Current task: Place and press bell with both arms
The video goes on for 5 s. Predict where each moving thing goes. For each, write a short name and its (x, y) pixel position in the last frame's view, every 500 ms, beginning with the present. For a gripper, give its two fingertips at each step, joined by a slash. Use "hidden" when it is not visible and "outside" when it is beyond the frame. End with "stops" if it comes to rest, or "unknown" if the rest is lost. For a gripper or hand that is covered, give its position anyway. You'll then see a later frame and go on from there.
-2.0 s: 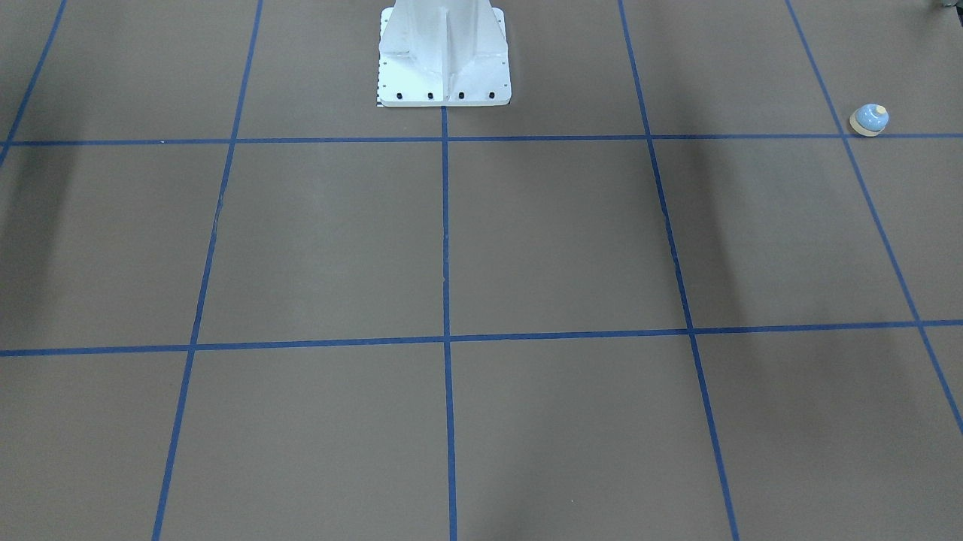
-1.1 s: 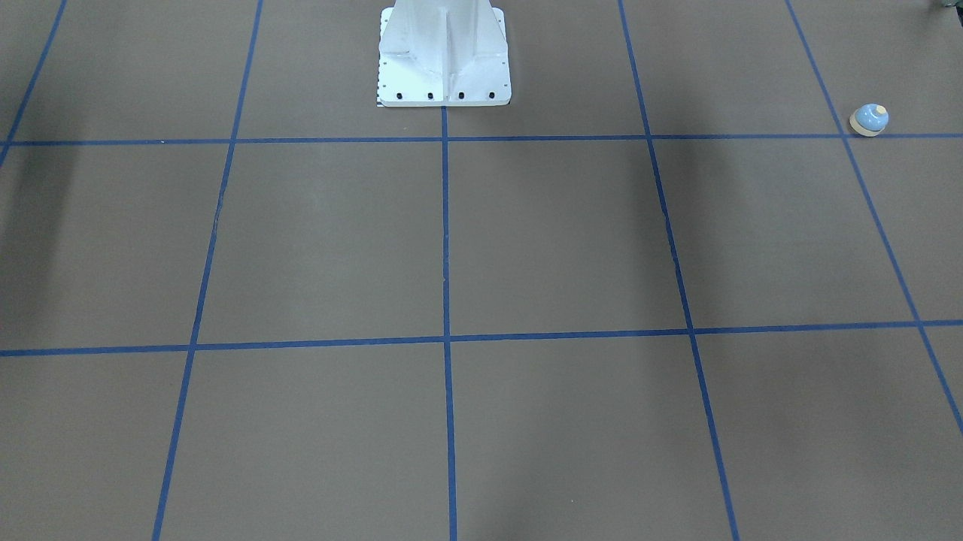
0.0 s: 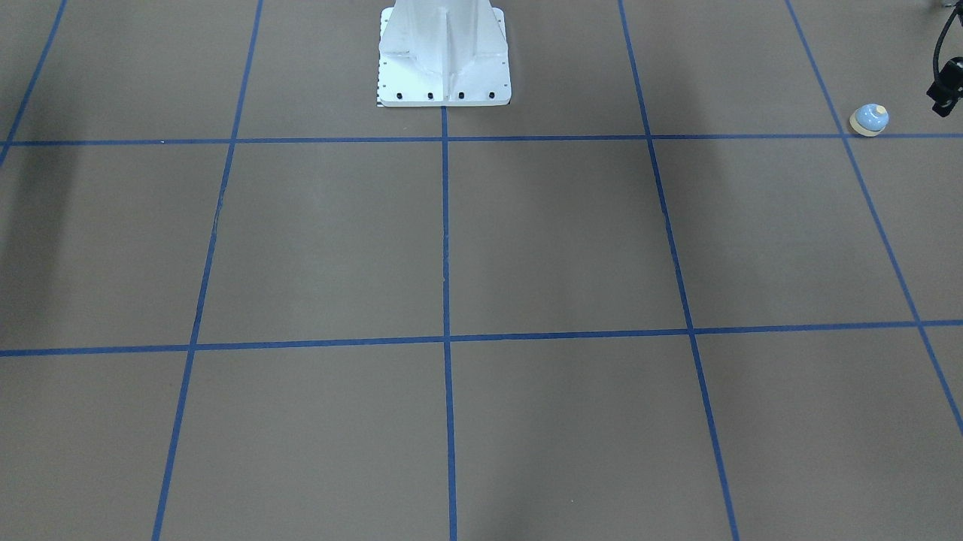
robot's left gripper: outside/(942, 114) outside/(933, 104) (936, 58)/(910, 104) (902, 59)/(898, 105) (890, 74)/(904, 113) (871, 90)/(891, 126) (867, 105)/(886, 140) (867, 109)/(888, 143) (863, 108)/(885, 140) stops

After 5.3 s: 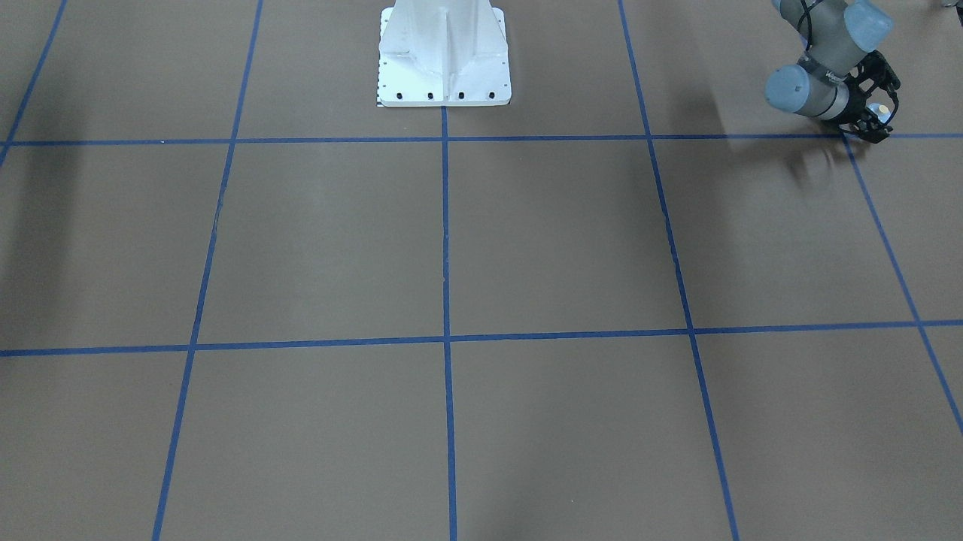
small blue bell: (868, 120) (873, 111) (891, 93) (885, 110) (869, 141) (824, 175) (744, 212) (644, 232) (538, 247) (447, 262) (426, 277)
robot's left gripper: (868, 102)/(887, 133) (872, 104)/(886, 127) (891, 86)/(902, 111) (904, 76)/(911, 105) (886, 118)/(888, 150) (841, 173)/(833, 209) (769, 214)/(745, 247) (650, 236)/(612, 255) (540, 265)/(500, 265) (456, 280)/(417, 271) (432, 298)/(395, 288)

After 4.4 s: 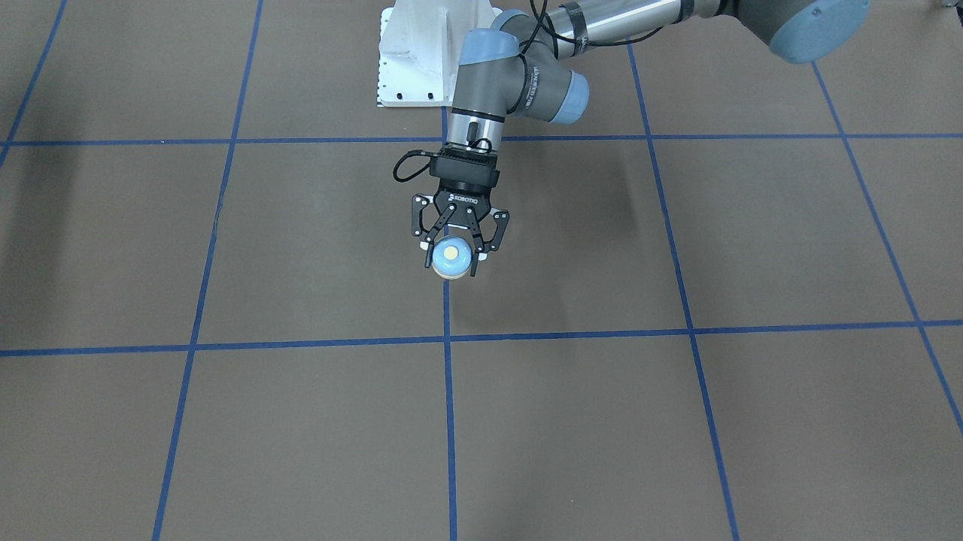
small blue bell: (451, 258) (430, 274) (416, 286) (418, 288) (421, 290) stops
robot's left gripper: (468, 276)/(428, 268) (434, 295)/(397, 285) (431, 305)/(395, 296) (434, 307)/(398, 299) (434, 309)/(398, 301) (442, 309)/(393, 297) (440, 310)/(388, 297) (471, 346)/(413, 335) (576, 395)/(511, 383) (716, 419)/(646, 402) (851, 417)/(775, 395)
robot's right gripper: outside outside outside outside outside outside outside outside outside (150, 257)/(117, 256) (292, 261)/(292, 261)

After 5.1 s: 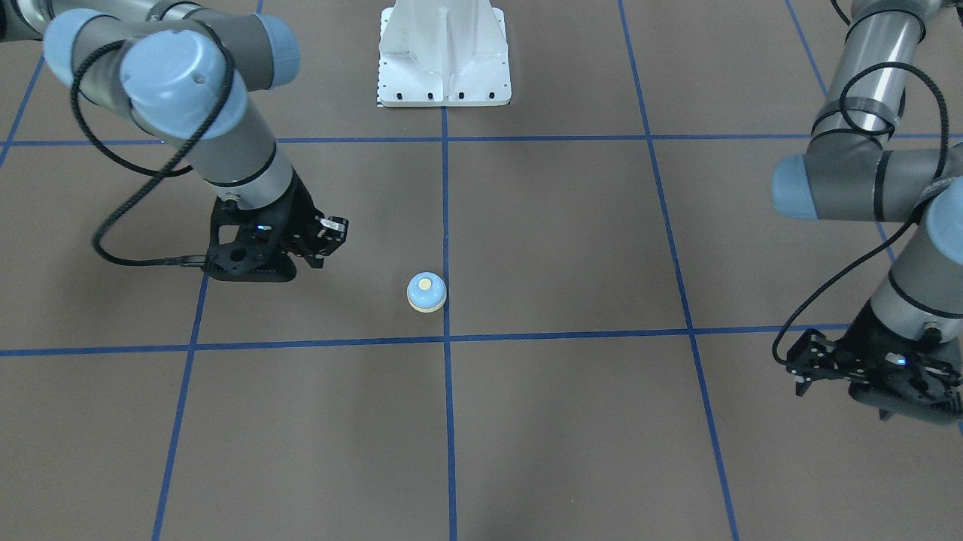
robot's left gripper: (875, 414)/(798, 391) (925, 401)/(846, 378) (933, 390)/(854, 368) (933, 388)/(854, 365) (934, 387)/(855, 365) (934, 387)/(855, 365) (934, 387)/(855, 365) (941, 380)/(863, 359) outside/(941, 317) outside outside
robot's right gripper: (318, 261)/(318, 261) (394, 263)/(394, 263) (424, 280)/(424, 280) (421, 285)/(421, 285) (421, 285)/(421, 285) (422, 285)/(422, 285) (428, 283)/(428, 283) (411, 262)/(384, 262) (277, 242)/(212, 247) (94, 235)/(20, 246) outside

